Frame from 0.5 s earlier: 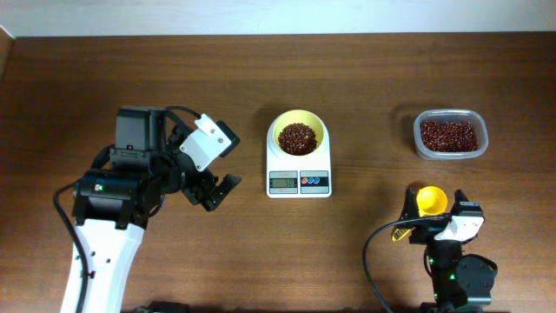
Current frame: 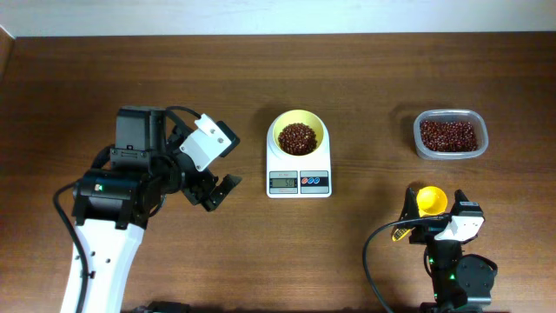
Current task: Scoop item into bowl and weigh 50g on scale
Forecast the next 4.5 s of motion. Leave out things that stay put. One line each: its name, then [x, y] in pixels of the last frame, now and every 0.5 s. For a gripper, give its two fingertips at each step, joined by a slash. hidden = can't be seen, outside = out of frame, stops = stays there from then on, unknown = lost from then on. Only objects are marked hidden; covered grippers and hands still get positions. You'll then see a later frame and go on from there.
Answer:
robot's left gripper: [208, 143]/[240, 180] [206, 196]/[237, 233] [196, 188]/[236, 218] [160, 183]/[209, 190] [166, 189]/[213, 195] stops

